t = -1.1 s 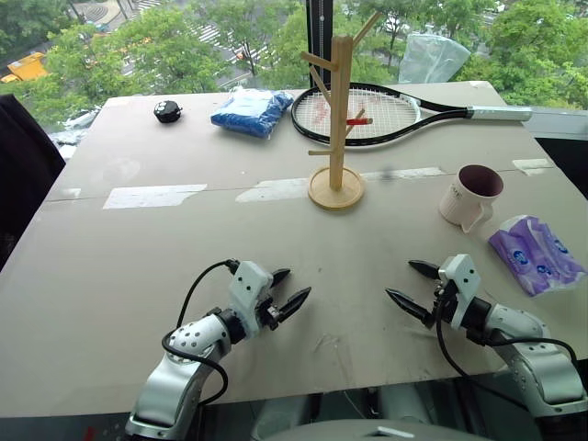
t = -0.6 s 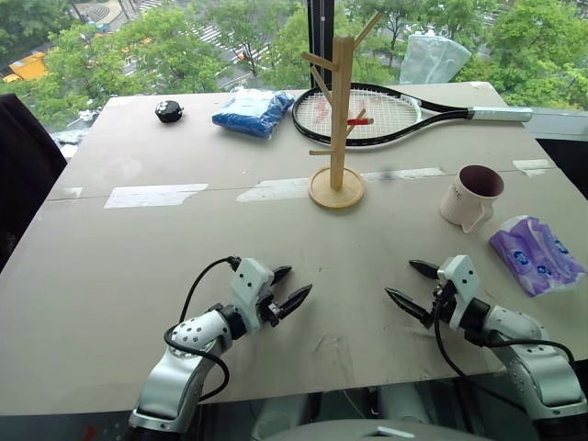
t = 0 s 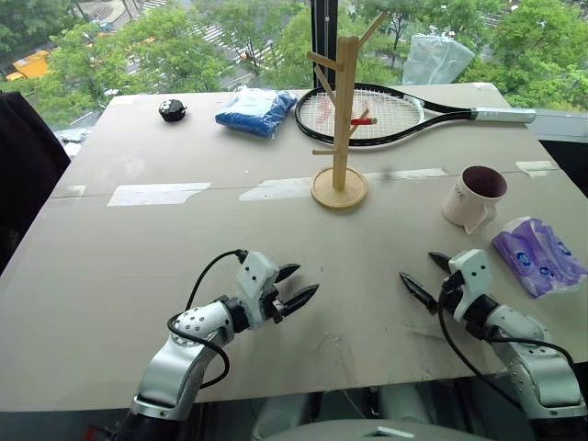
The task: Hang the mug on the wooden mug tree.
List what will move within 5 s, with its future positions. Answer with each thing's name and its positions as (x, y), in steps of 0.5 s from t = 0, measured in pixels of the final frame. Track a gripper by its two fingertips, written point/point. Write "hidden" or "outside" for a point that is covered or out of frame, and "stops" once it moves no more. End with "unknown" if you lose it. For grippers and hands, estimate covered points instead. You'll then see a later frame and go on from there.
pale pink mug: (472, 197) (472, 197) (472, 197) (460, 191) (426, 194) (386, 221) (380, 222) (385, 216) (387, 198) (375, 155) (360, 148)
left gripper: (300, 266)/(319, 285) (340, 240)/(355, 268) (343, 237)/(356, 268) (340, 239)/(355, 268) (339, 238)/(353, 268) (337, 239)/(352, 268) (332, 232)/(349, 260) (324, 222)/(343, 247) (314, 209)/(337, 231) (300, 191)/(327, 211) (286, 182)/(315, 200)
right gripper: (428, 253)/(400, 273) (488, 236)/(449, 238) (481, 222)/(454, 221) (463, 217)/(453, 218) (438, 217)/(425, 223) (421, 232)/(395, 250) (417, 221)/(394, 237) (416, 201)/(403, 214) (412, 170)/(409, 182) (397, 122)/(395, 134) (380, 115)/(378, 128)

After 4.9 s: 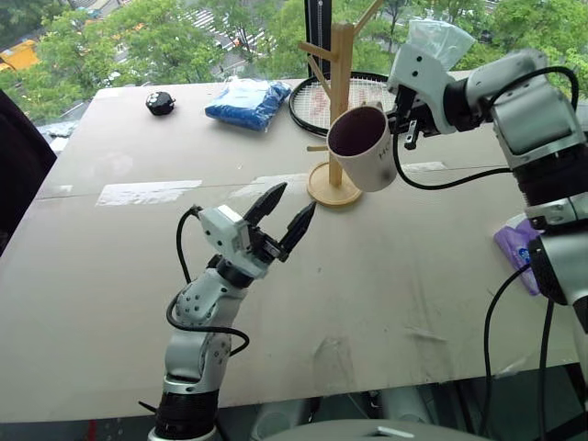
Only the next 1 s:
right gripper: (383, 115)/(380, 127) (369, 114)/(367, 130) (399, 94)/(383, 129)

